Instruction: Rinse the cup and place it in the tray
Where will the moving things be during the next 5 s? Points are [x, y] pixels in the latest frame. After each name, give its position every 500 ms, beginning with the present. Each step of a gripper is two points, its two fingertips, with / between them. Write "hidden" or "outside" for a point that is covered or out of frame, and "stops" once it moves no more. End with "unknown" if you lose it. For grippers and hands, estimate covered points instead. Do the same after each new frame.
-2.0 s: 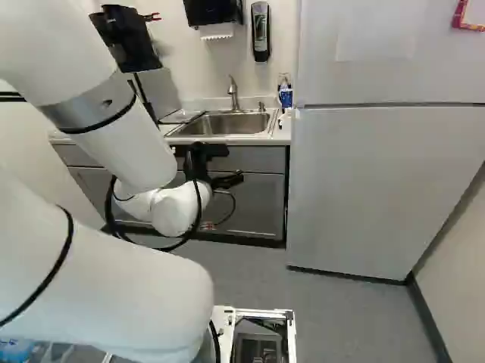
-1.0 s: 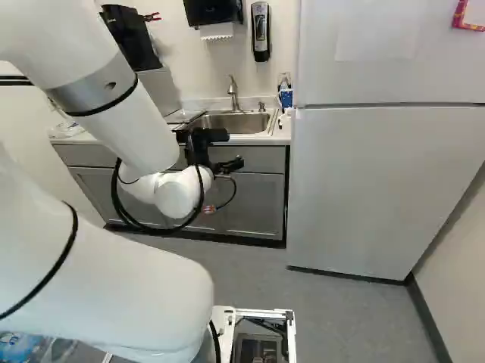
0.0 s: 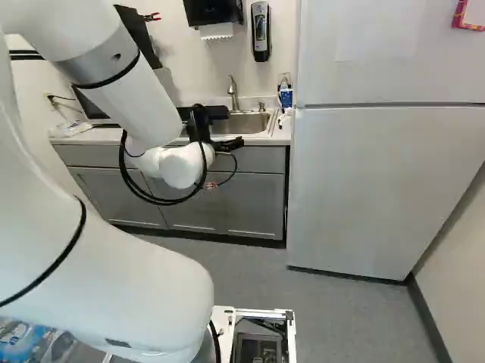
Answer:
black gripper with orange tips: [201, 138]/[240, 139] [199, 129]/[239, 129] [197, 121]/[237, 121] [195, 117]/[236, 117] [195, 111]/[236, 111] [194, 104]/[236, 104] [193, 97]/[235, 97] [192, 89]/[235, 88] [192, 79]/[234, 78] [191, 71]/[233, 70] [191, 70]/[233, 69]

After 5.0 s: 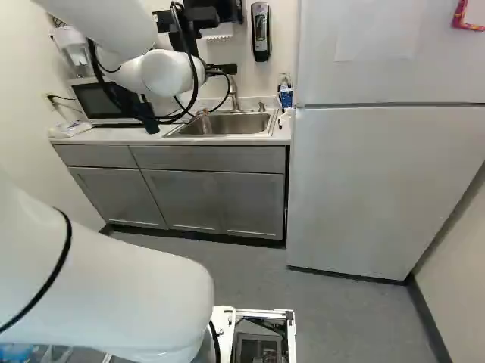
dark blue cup: [149, 121] [143, 122] [137, 124] [136, 126] [134, 128] [144, 130] [150, 131] [147, 132] [142, 134] stops
metal faucet handle: [233, 81] [230, 81] [229, 81] [233, 82] [236, 83] [252, 84] [264, 85] [264, 86] stops
black gripper with orange tips: [191, 70]/[233, 69] [191, 70]/[233, 69] [191, 70]/[233, 69] [191, 70]/[233, 69] [191, 70]/[233, 69] [191, 70]/[233, 69] [191, 70]/[233, 69] [191, 70]/[233, 69] [191, 70]/[233, 69] [196, 68]/[237, 67] [201, 66]/[240, 65]

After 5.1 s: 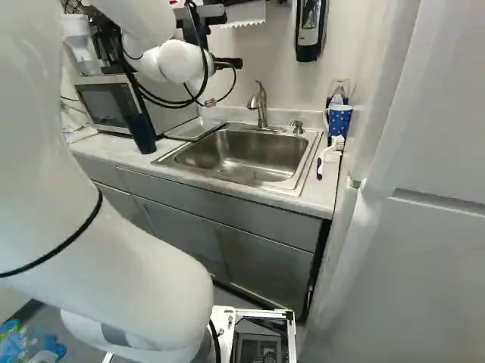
black gripper with orange tips: [202, 66]/[240, 65] [210, 72]/[247, 73] [220, 78]/[254, 80] [225, 80]/[257, 83] [229, 82]/[260, 85] [229, 77]/[260, 79] [230, 74]/[261, 76] [230, 72]/[262, 74] [229, 73]/[264, 75] [229, 83]/[266, 86] [228, 97]/[266, 102]

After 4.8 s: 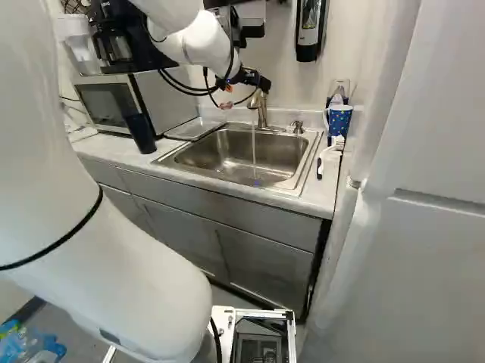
black gripper with orange tips: [229, 88]/[267, 92] [226, 110]/[265, 116] [224, 126]/[262, 132] [224, 126]/[262, 132] [224, 126]/[262, 132] [214, 127]/[252, 132] [202, 129]/[241, 129] [190, 129]/[230, 127] [177, 128]/[218, 125] [163, 128]/[205, 123] [150, 127]/[192, 122]

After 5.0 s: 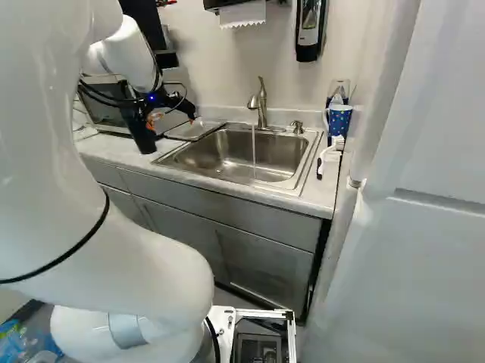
black gripper with orange tips: [150, 127]/[192, 122] [138, 128]/[180, 122] [128, 132]/[170, 125] [127, 135]/[167, 126] [127, 135]/[165, 126] [127, 133]/[164, 126] [127, 132]/[163, 125] [127, 132]/[162, 124] stops

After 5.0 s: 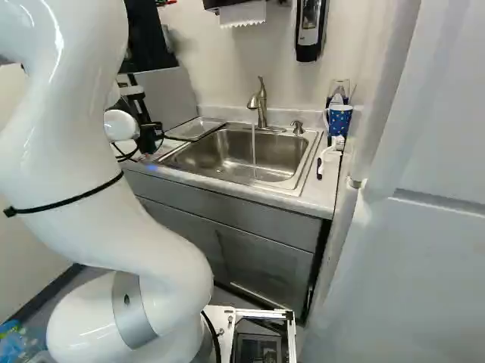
dark blue cup: [142, 134] [142, 134] [140, 134] [143, 128] [149, 122] [161, 117] [173, 113] [185, 112] [198, 115] [211, 122] [222, 125]
black gripper with orange tips: [124, 131]/[159, 126] [124, 131]/[159, 126] [131, 131]/[152, 128] [134, 124]/[154, 121] [140, 118]/[160, 115] [150, 112]/[171, 109] [162, 108]/[183, 106] [174, 106]/[196, 105] [187, 110]/[209, 109] [201, 116]/[222, 116] [211, 119]/[233, 119]

